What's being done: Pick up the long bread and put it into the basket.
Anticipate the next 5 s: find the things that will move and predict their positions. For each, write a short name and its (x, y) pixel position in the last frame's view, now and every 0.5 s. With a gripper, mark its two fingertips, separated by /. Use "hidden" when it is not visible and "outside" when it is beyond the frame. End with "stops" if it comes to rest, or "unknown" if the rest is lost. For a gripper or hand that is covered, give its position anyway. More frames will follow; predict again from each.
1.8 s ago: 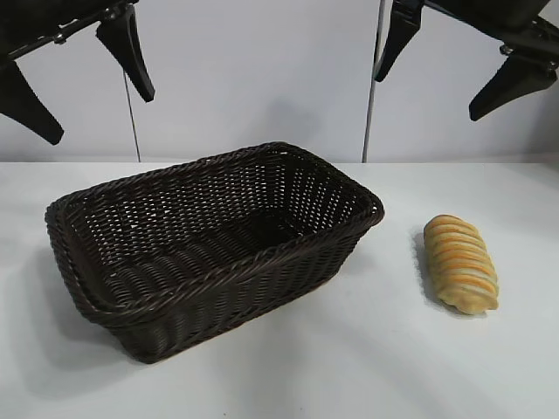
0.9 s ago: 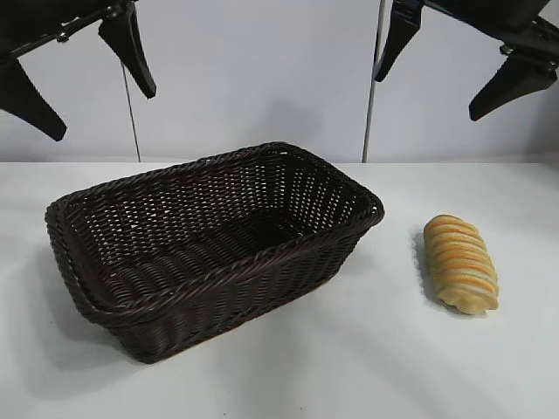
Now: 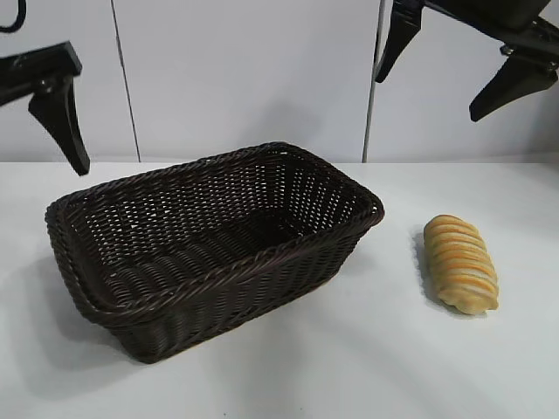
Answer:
dark wicker basket: (214, 247) (214, 247) (214, 247) (216, 251) (232, 233) (236, 190) (244, 177) (273, 234) (281, 241) stops
left gripper: (0, 218)/(85, 173) (8, 289)/(107, 234) (40, 312)/(114, 268) (54, 293)/(100, 284) (66, 248)/(109, 255) (71, 186)/(114, 202) (85, 160)/(126, 180) (124, 215)/(158, 229) (126, 238)/(176, 241) (100, 222)/(182, 207) (72, 180)/(165, 161)

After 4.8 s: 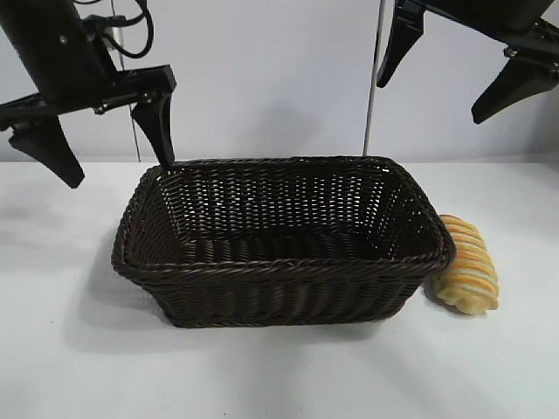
dark wicker basket: (283, 241) (283, 241) (283, 241) (283, 241) (283, 241) (283, 241) (277, 241) (264, 241) stops
long striped bread: (460, 264) (460, 264) (460, 264) (460, 264) (460, 264) (460, 264) (460, 264) (461, 264) (467, 233) (474, 178) (460, 125)
left gripper: (76, 185)/(168, 167) (64, 170)/(160, 149) (52, 155)/(152, 131) (47, 148)/(149, 124) (50, 146)/(152, 121) stops
right gripper: (380, 86)/(475, 121) (381, 88)/(477, 122) (382, 91)/(478, 124) (397, 104)/(495, 128) (444, 164)/(534, 189) (463, 207)/(550, 232) (444, 228)/(520, 249) (451, 259)/(490, 269) (461, 230)/(490, 233) (467, 173)/(494, 175) (451, 123)/(481, 120)

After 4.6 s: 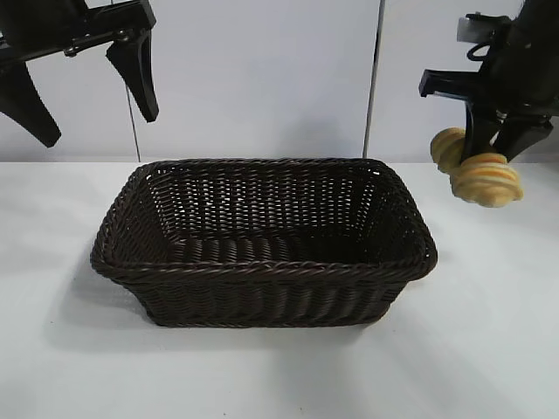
long striped bread: (476, 168) (451, 112) (360, 136) (289, 169) (279, 202) (280, 219) (280, 231) stops
right gripper: (469, 162)/(495, 164) (442, 111)/(472, 107) (359, 141)/(383, 131) (293, 178)/(311, 163) (281, 212)/(299, 196) (275, 218)/(297, 199) (270, 203)/(303, 183) (292, 167)/(355, 160) (324, 145)/(403, 147) (357, 130)/(442, 136) (385, 117)/(474, 127)

